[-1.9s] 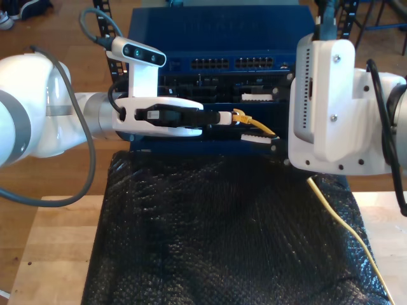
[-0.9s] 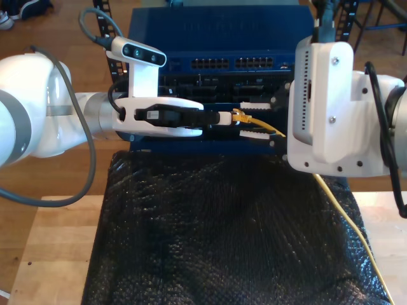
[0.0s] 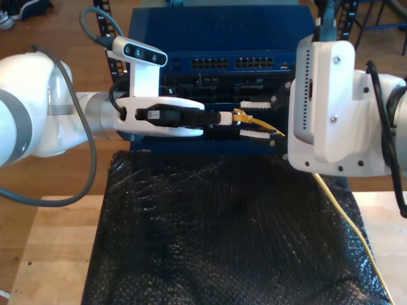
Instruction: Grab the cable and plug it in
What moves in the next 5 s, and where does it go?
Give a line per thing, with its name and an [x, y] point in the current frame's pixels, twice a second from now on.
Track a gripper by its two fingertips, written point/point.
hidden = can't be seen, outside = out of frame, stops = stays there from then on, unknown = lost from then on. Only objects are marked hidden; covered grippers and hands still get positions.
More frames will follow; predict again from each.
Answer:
yellow ethernet cable: [328, 193] [329, 191] [336, 187] [337, 186] [337, 178] [359, 168] [376, 176] [394, 176] [400, 175] [401, 177] [397, 179]
robot's left gripper: [231, 125]/[226, 124] [231, 125]/[227, 124] [231, 125]/[227, 125] [234, 127]/[214, 123] [237, 122]/[211, 116] [190, 110]/[178, 110] [140, 129]/[136, 139] [96, 150]/[92, 166] [62, 165]/[51, 192] [42, 172]/[29, 200] [28, 178]/[13, 208]
robot's right gripper: [251, 131]/[251, 110] [250, 130]/[250, 111] [249, 125]/[249, 117] [248, 125]/[248, 117] [254, 108]/[255, 100] [294, 86]/[297, 79] [323, 99]/[326, 93] [353, 89]/[356, 83] [378, 95]/[382, 90] [369, 109]/[372, 103] [359, 108]/[361, 102]

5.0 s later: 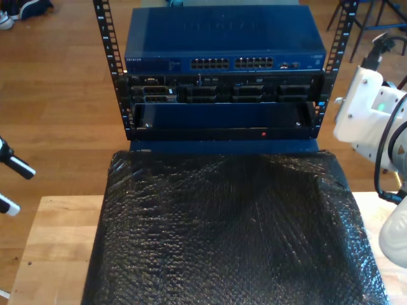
yellow ethernet cable: [397, 179] [385, 191] [372, 194] [362, 194] [360, 194] [357, 194] [355, 194] [350, 198] [342, 208] [338, 208] [338, 210]
robot's left gripper: [28, 178]/[13, 208] outside outside outside outside outside outside outside outside stops
robot's right gripper: [359, 108]/[361, 102] [340, 110]/[342, 104] [321, 114]/[323, 109] [305, 112]/[307, 107] [299, 116]/[300, 111] [297, 115]/[298, 111] [297, 117]/[298, 112] [290, 117]/[291, 112] [281, 134]/[282, 129] [279, 136]/[280, 131] [281, 140]/[281, 136]

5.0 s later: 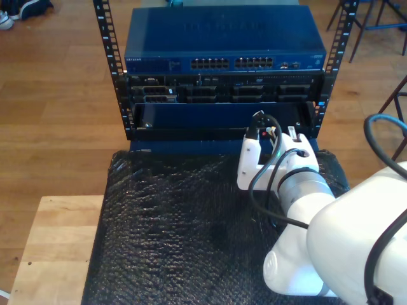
yellow ethernet cable: [338, 210] [336, 205] [335, 204] [333, 197] [330, 185] [336, 181] [343, 179] [343, 179] [340, 180] [337, 180] [334, 180]
robot's right gripper: [281, 140]/[281, 136] [275, 125]/[275, 120] [270, 120]/[271, 116] [271, 122]/[272, 117] [264, 90]/[264, 85] [294, 73]/[294, 68] [305, 71]/[305, 67] [302, 79]/[303, 75] [296, 76]/[297, 72] [289, 74]/[290, 71] [284, 75]/[285, 72]

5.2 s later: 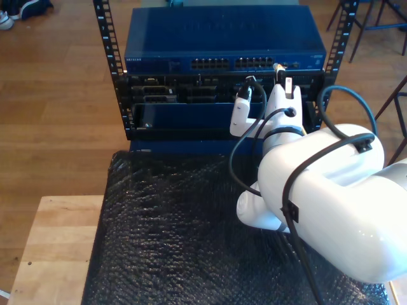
robot's right gripper: [283, 79]/[284, 75] [281, 78]/[281, 75] [278, 74]/[279, 71] [277, 74]/[278, 71] [276, 74]/[277, 71] [276, 74]/[277, 71] [276, 73]/[277, 69] [275, 70]/[276, 67] [273, 75]/[275, 69] [279, 81]/[282, 68] [279, 99]/[285, 75]

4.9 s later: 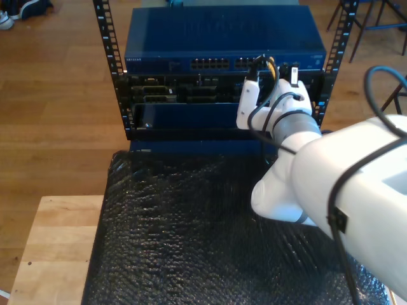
robot's right gripper: [280, 98]/[285, 76] [275, 89]/[285, 60] [308, 85]/[316, 48] [380, 104]/[377, 62] outside outside outside outside outside outside outside

